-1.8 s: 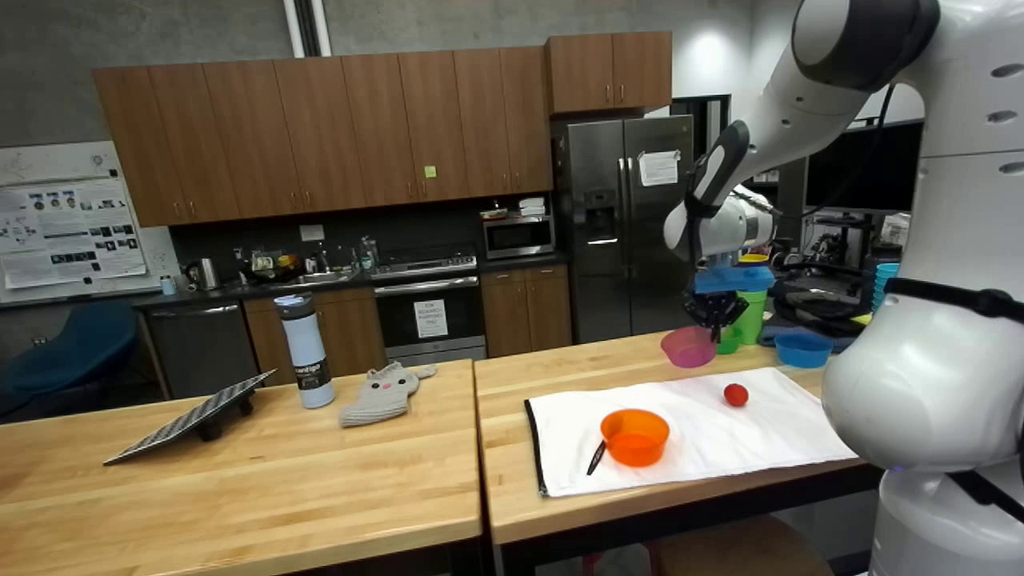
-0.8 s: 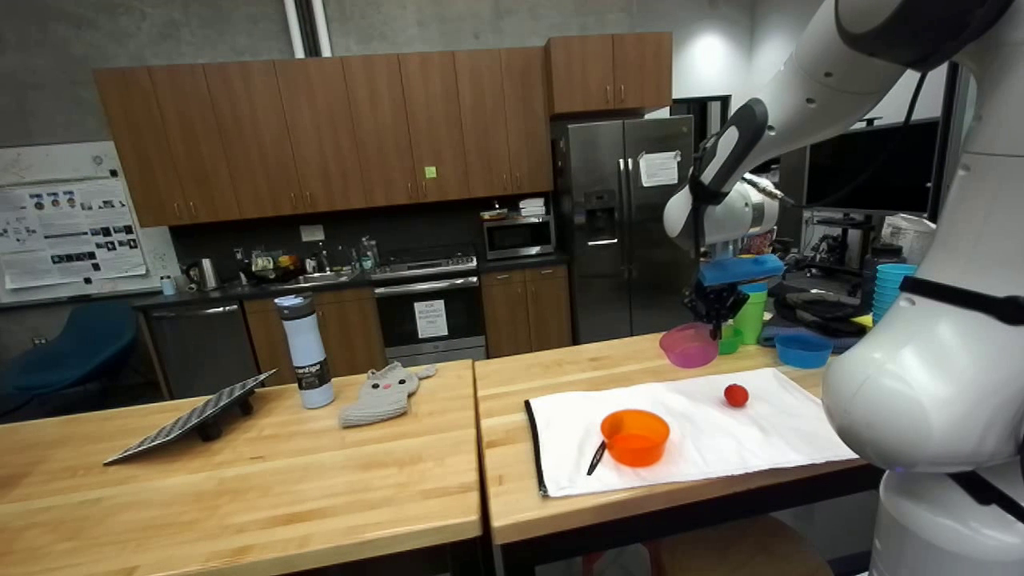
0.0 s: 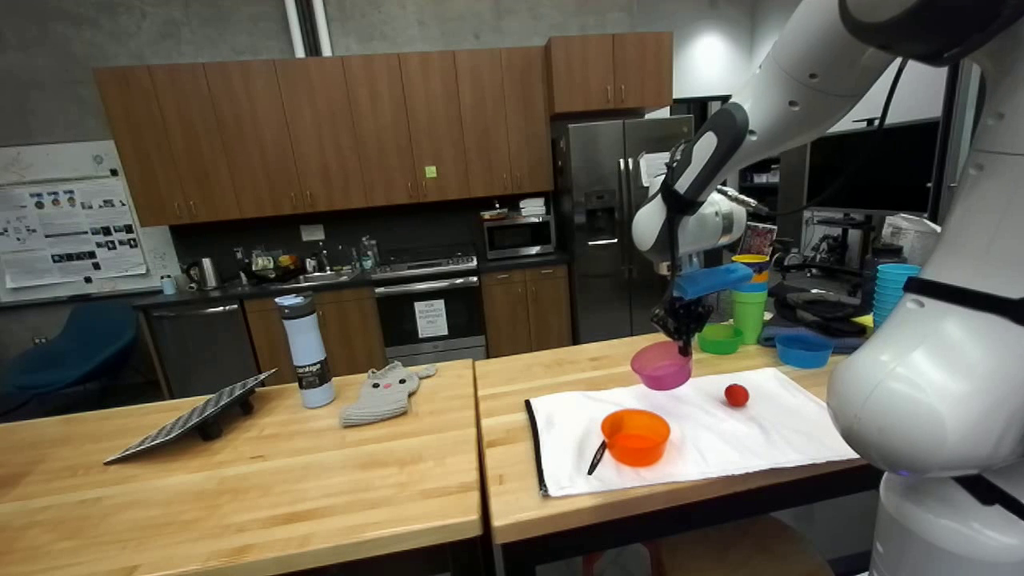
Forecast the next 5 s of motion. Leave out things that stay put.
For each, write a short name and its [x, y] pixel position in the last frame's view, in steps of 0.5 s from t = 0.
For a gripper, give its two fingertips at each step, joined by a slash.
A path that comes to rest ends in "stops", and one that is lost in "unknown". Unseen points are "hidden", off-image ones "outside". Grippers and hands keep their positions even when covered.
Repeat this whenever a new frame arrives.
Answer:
pink plastic bowl: [661, 365] [649, 365] [635, 372] [631, 388] [635, 407] [641, 414] [646, 412] [647, 417] [640, 421] stops
gripper: [686, 356]/[685, 356] [684, 347]/[683, 347] [655, 369]/[654, 369] [658, 378]/[656, 378] [660, 402]/[659, 403] [667, 410]/[666, 411] [674, 403]/[673, 403] [673, 412]/[672, 412] [667, 414]/[665, 414] stops

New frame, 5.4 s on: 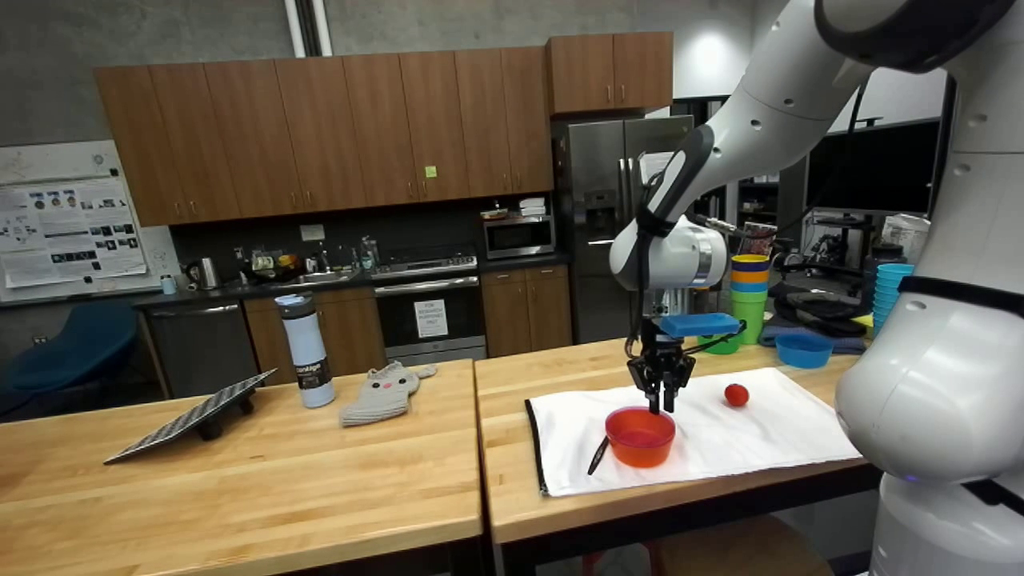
pink plastic bowl: [640, 432] [640, 434] [640, 434] [640, 434] [639, 431] [637, 425] [635, 398] [634, 372] [633, 374] [632, 376] [632, 387]
orange plastic bowl: [640, 438] [640, 438] [640, 438] [640, 438] [639, 434] [637, 430] [635, 402] [634, 375] [633, 377] [632, 379] [632, 390]
gripper: [668, 413]/[655, 415] [671, 412]/[652, 416] [681, 411]/[644, 417] [677, 424]/[651, 429] [666, 427]/[662, 428] [664, 422]/[662, 422] [655, 406]/[653, 406] [665, 372]/[662, 371] [667, 365]/[664, 365] [658, 382]/[655, 381] [661, 385]/[653, 383]

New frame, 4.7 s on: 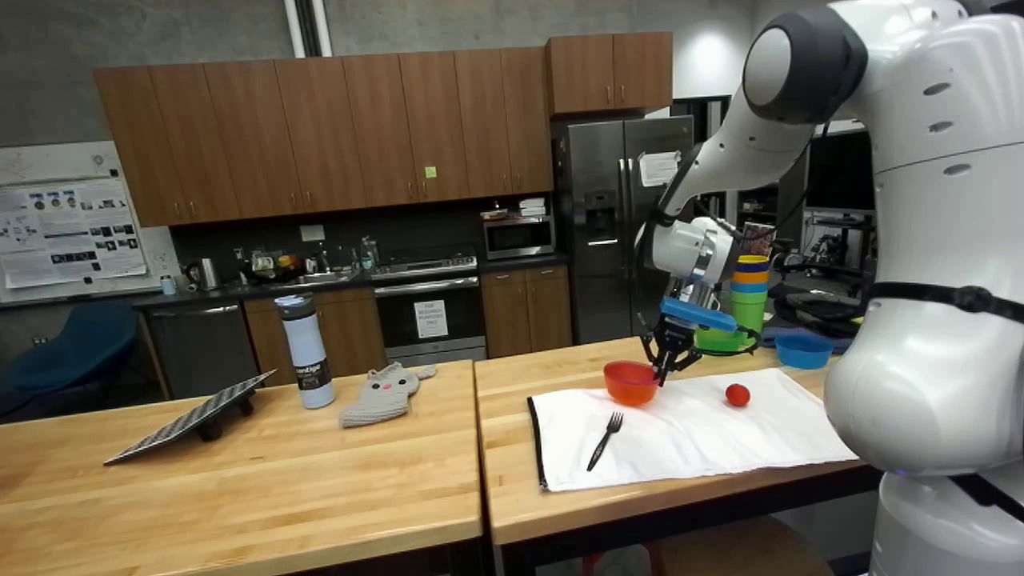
gripper: [659, 386]/[656, 385] [661, 385]/[653, 383] [667, 404]/[640, 398] [681, 378]/[640, 368] [716, 339]/[674, 338] [748, 319]/[710, 326] [747, 320]/[709, 327] [755, 293]/[729, 312] [740, 275]/[728, 296] [725, 261]/[718, 283] [723, 267]/[717, 289]

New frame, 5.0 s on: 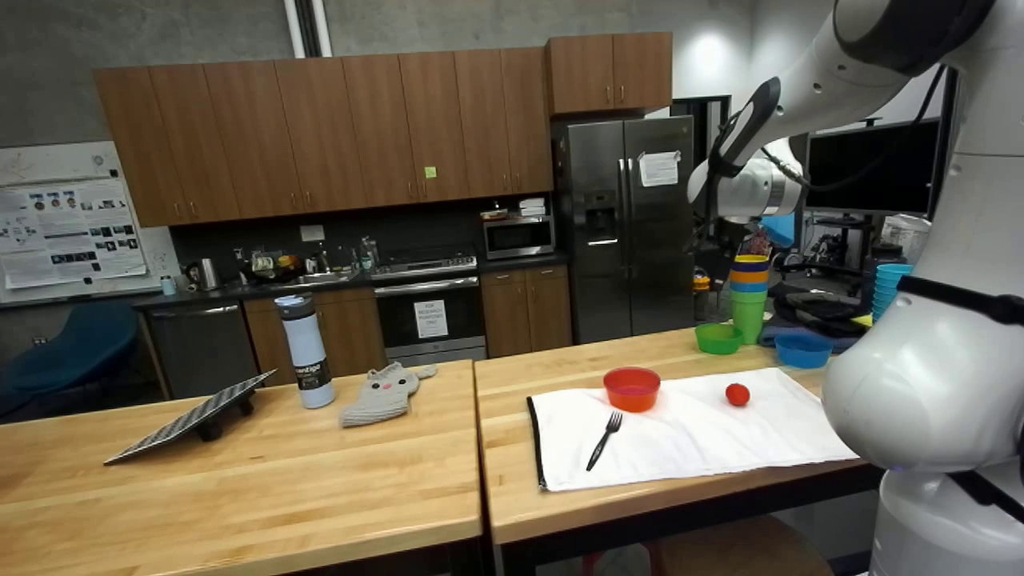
gripper: [723, 267]/[717, 289] [733, 274]/[734, 297] [719, 271]/[722, 295] [719, 287]/[723, 311] [724, 296]/[729, 319] [718, 299]/[727, 322] [714, 309]/[724, 331] [714, 320]/[724, 342] [712, 330]/[722, 351] [720, 329]/[729, 351] [725, 333]/[732, 354]

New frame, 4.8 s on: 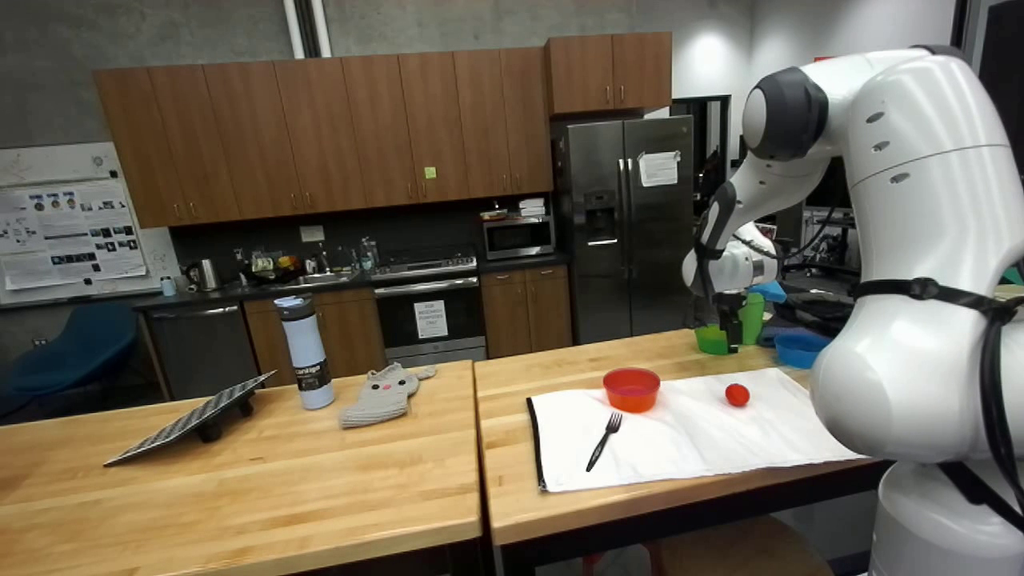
green plastic bowl: [718, 339] [718, 339] [718, 340] [718, 343] [705, 325] [692, 302] [684, 297] [677, 309] [665, 326] [652, 340] [646, 346]
gripper: [725, 330]/[733, 351] [722, 337]/[728, 357] [723, 343]/[726, 357] [723, 349]/[724, 351] [710, 337]/[710, 337] [698, 309]/[698, 310] [692, 302]/[693, 302] [695, 314]/[696, 314] [686, 335]/[687, 336] [671, 341]/[672, 342] [667, 347]/[668, 347]

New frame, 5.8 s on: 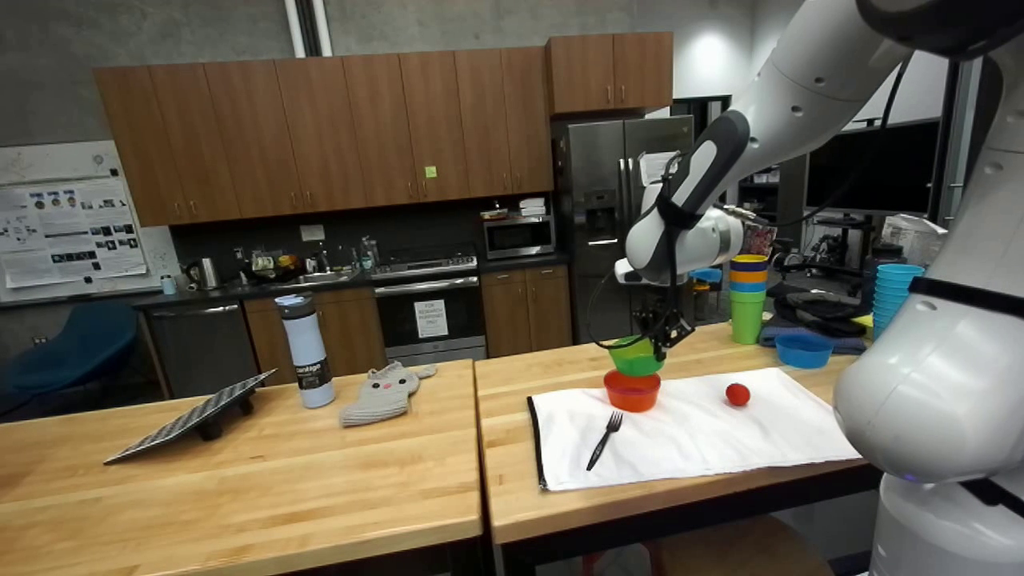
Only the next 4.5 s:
green plastic bowl: [637, 355] [637, 360] [635, 365] [635, 368] [634, 370] [634, 373] [634, 374] [634, 376] [632, 374] [629, 368]
gripper: [659, 360]/[660, 360] [660, 365]/[661, 366] [657, 369]/[659, 370] [650, 365]/[651, 366] [648, 368]/[649, 368] [644, 366]/[653, 371] [643, 365]/[655, 372] [637, 362]/[662, 376] [646, 370]/[651, 373] [649, 372]/[650, 373]

